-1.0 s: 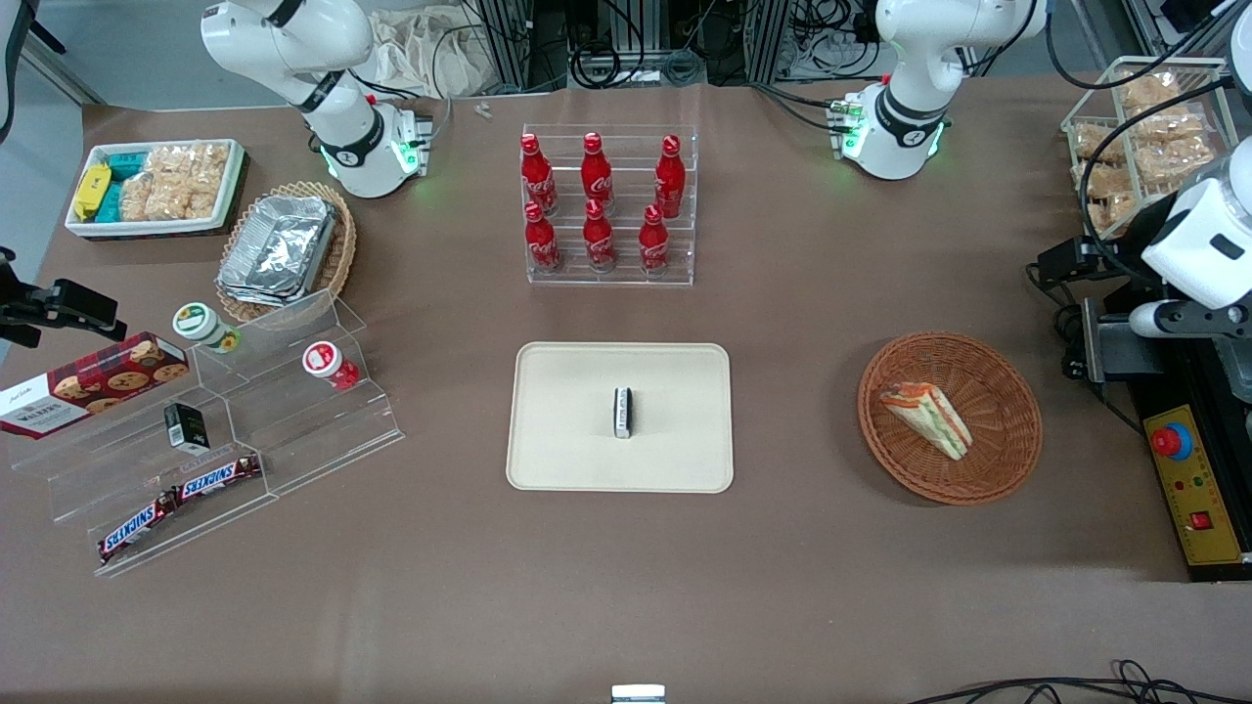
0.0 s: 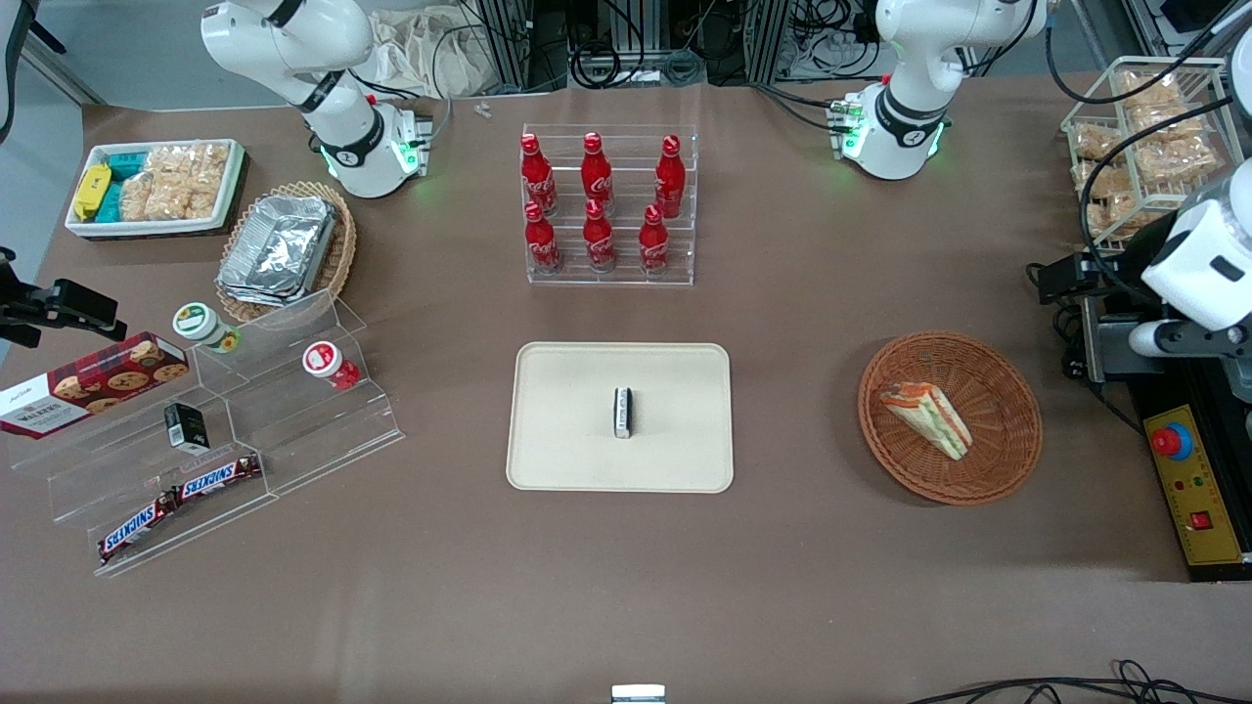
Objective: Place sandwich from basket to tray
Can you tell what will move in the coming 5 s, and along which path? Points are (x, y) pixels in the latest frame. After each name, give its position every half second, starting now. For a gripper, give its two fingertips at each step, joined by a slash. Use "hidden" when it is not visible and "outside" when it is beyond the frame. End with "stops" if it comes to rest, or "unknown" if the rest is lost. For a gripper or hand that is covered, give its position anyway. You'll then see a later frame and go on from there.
wrapped triangular sandwich: (929, 417) (929, 417) (929, 417) (929, 417) (929, 417) (929, 417) (933, 408) (939, 383) (877, 355) (744, 373) (691, 401)
gripper: (1041, 303)/(1123, 302) (1009, 316)/(1087, 317) (972, 358)/(1043, 356) (945, 407)/(997, 383) (932, 424)/(970, 389) (920, 430)/(952, 395) (926, 418)/(938, 405) (949, 383)/(958, 374) (878, 347)/(888, 341) (717, 342)/(727, 341) (682, 390)/(691, 390)

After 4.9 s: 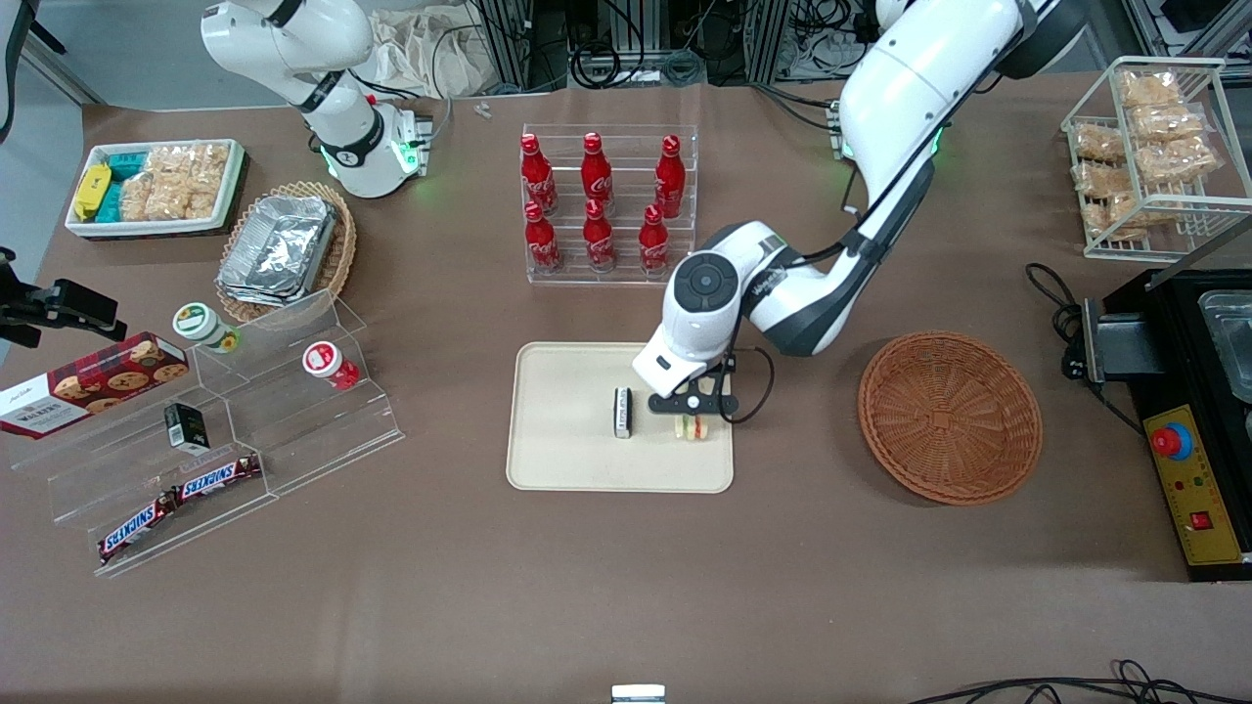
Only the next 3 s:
gripper: (682, 386)/(691, 386) (684, 401)/(699, 401) (678, 406)/(725, 406) (753, 389)/(814, 387) (896, 353)/(969, 354) (955, 321)/(1034, 322) (988, 317)/(1069, 315)

